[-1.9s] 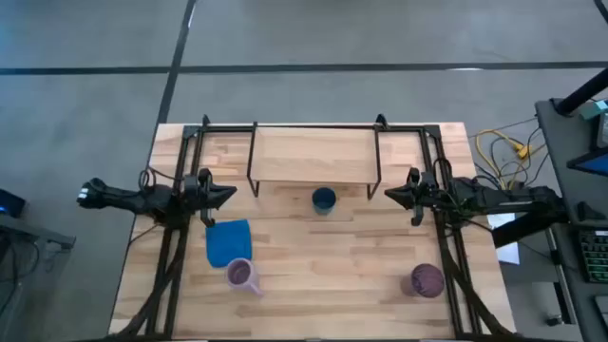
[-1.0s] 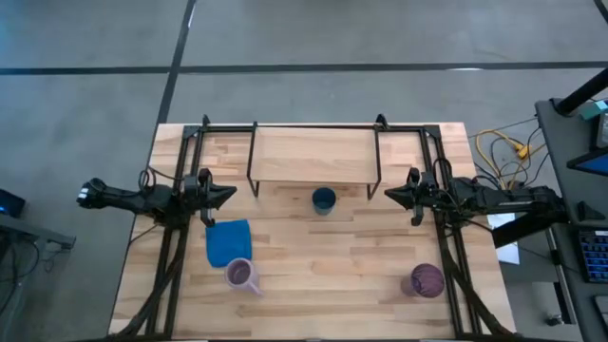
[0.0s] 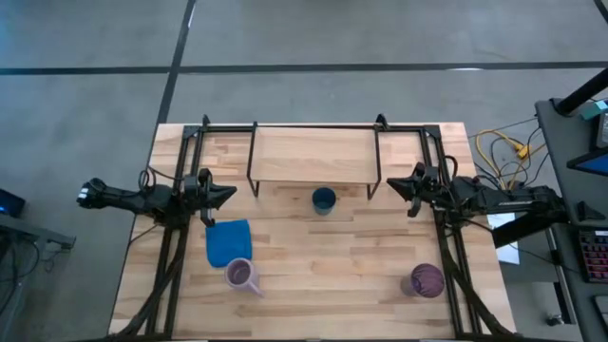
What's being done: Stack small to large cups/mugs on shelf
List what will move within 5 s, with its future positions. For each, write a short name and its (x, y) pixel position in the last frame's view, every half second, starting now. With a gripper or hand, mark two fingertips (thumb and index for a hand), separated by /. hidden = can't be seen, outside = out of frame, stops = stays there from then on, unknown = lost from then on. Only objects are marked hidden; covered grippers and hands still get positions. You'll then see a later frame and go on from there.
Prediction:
small dark teal cup: (324, 200) (324, 200) (324, 200) (324, 200) hidden hidden hidden hidden hidden (287, 153) (292, 130)
hand on the left: outside outside outside outside outside outside (19, 108)/(12, 121) (16, 250)/(12, 265) outside outside outside
hand on the right: outside outside outside outside outside outside (124, 64)/(143, 77) (96, 122)/(117, 128) (95, 213)/(97, 224) outside outside
robot's left gripper: (238, 192)/(238, 192) (232, 186)/(232, 186) (240, 179)/(240, 179) (271, 168)/(271, 168) (266, 160)/(266, 160) (262, 156)/(263, 161) (253, 151)/(254, 156) (250, 149)/(251, 154) (247, 146)/(248, 151) (248, 146)/(249, 151) (239, 129)/(241, 134)
robot's right gripper: (386, 180)/(386, 180) (392, 171)/(392, 171) (373, 171)/(373, 171) (342, 183)/(342, 183) (334, 195)/(335, 190) (319, 214)/(319, 207) (318, 212)/(320, 206) (319, 209)/(319, 206) (313, 222)/(313, 222) (294, 180)/(294, 180) (303, 134)/(303, 134)

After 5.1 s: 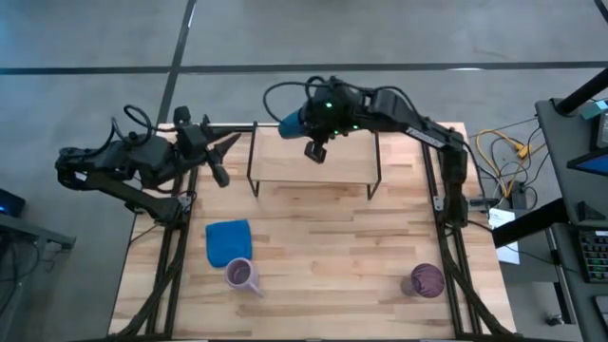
small dark teal cup: (294, 124) (283, 135) (278, 142) (274, 149) stops
robot's left gripper: (237, 127)/(240, 131) (232, 133)/(236, 136) (256, 143)/(259, 145) (260, 141)/(263, 143) (266, 146)/(269, 148) (262, 142)/(264, 144) (260, 139)/(263, 141) (257, 135)/(260, 137) (251, 132)/(254, 134) (242, 177)/(244, 179) (225, 246)/(225, 249)
robot's right gripper: (301, 134)/(301, 134) (291, 143)/(291, 143) (284, 149)/(284, 149) (283, 153)/(283, 153) (276, 152)/(276, 152) (274, 154)/(274, 154) (273, 155)/(273, 155) (269, 155)/(270, 151) (270, 153)/(271, 147) (302, 199)/(302, 195) (305, 204)/(307, 199)

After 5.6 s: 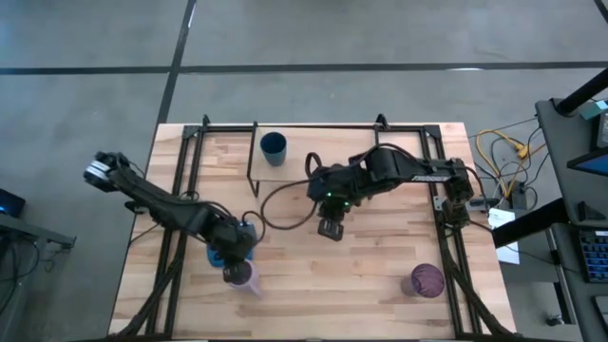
lavender mug: (242, 276) (250, 272) (252, 272) (252, 274) (275, 241) (293, 235) (302, 234) stops
robot's left gripper: (243, 262)/(244, 265) (246, 259)/(247, 262) (243, 256)/(244, 260) (247, 254)/(247, 254) (274, 220)/(274, 221) (298, 217)/(298, 218) (304, 213)/(304, 213) (306, 213)/(306, 216) (311, 207)/(312, 212) (286, 191)/(287, 196) (247, 151)/(250, 155)
robot's right gripper: (320, 215)/(321, 211) (325, 223)/(325, 219) (323, 221)/(324, 216) (323, 220)/(324, 215) (330, 216)/(331, 212) (331, 215)/(332, 211) (331, 215)/(333, 211) (331, 215)/(333, 211) (334, 219)/(335, 214) (331, 234)/(331, 229) (304, 234)/(305, 230)

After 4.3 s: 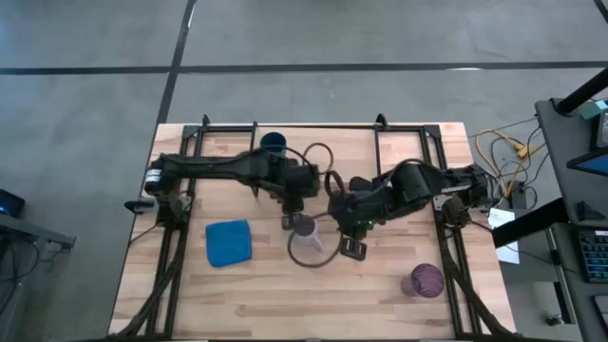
lavender mug: (305, 233) (305, 233) (305, 233) (305, 233) (307, 232) (307, 232) (321, 233) (328, 195) (322, 164) (317, 155) (317, 156)
robot's left gripper: (301, 199)/(302, 204) (264, 171)/(266, 177) (237, 143)/(240, 148) (246, 148)/(249, 153) (247, 148)/(250, 153) (247, 148)/(249, 153) (246, 146)/(249, 151) (249, 147)/(251, 152) stops
robot's right gripper: (339, 229)/(340, 224) (313, 231)/(314, 227) (301, 236)/(302, 232) (296, 236)/(298, 232) (299, 237)/(301, 233) (301, 237)/(301, 236) (315, 241)/(315, 240) (321, 198)/(322, 197) (320, 157)/(320, 156) (316, 160)/(317, 159) (315, 159)/(316, 158)

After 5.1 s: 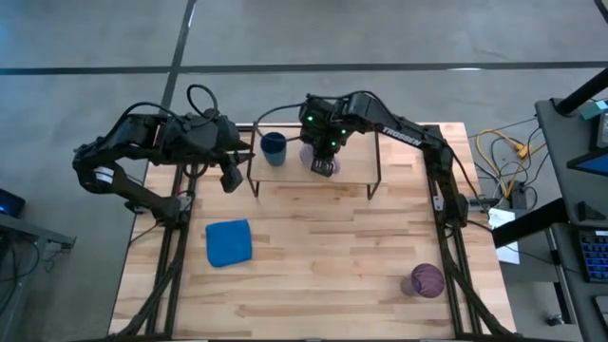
robot's right gripper: (315, 160)/(315, 159) (314, 161)/(315, 157) (312, 156)/(313, 151) (311, 151)/(313, 146) (350, 174)/(351, 170) (376, 225)/(379, 223) (423, 291)/(428, 290) (414, 301)/(419, 300) (414, 291)/(419, 290) (413, 288)/(418, 288) (412, 291)/(413, 291)

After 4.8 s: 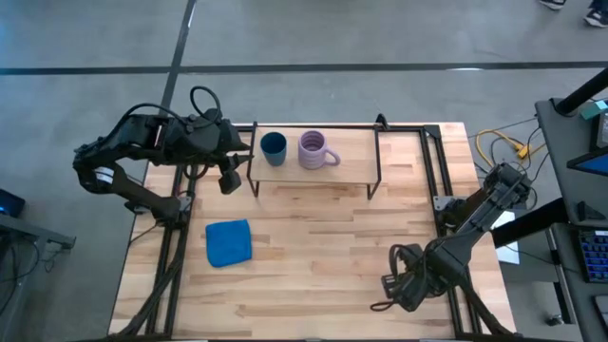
tall translucent purple tumbler: hidden hidden (352, 197) (356, 161) (366, 136) (371, 119) (370, 117) (364, 132) (367, 136) (371, 136) (372, 141)
robot's left gripper: (251, 148)/(253, 154) (251, 148)/(253, 154) (251, 148)/(253, 154) (251, 148)/(253, 154) (251, 148)/(253, 154) (256, 146)/(258, 152) (295, 132)/(298, 138) (312, 130)/(315, 135) (313, 124)/(316, 129) (312, 119)/(316, 124) (326, 120)/(330, 124)
robot's right gripper: (410, 291)/(414, 290) (396, 284)/(396, 284) (363, 208)/(363, 208) (368, 173)/(368, 173) (376, 142)/(376, 142) (390, 129)/(390, 129) (390, 129)/(390, 129) (387, 139)/(387, 139) (385, 141)/(385, 141) stops

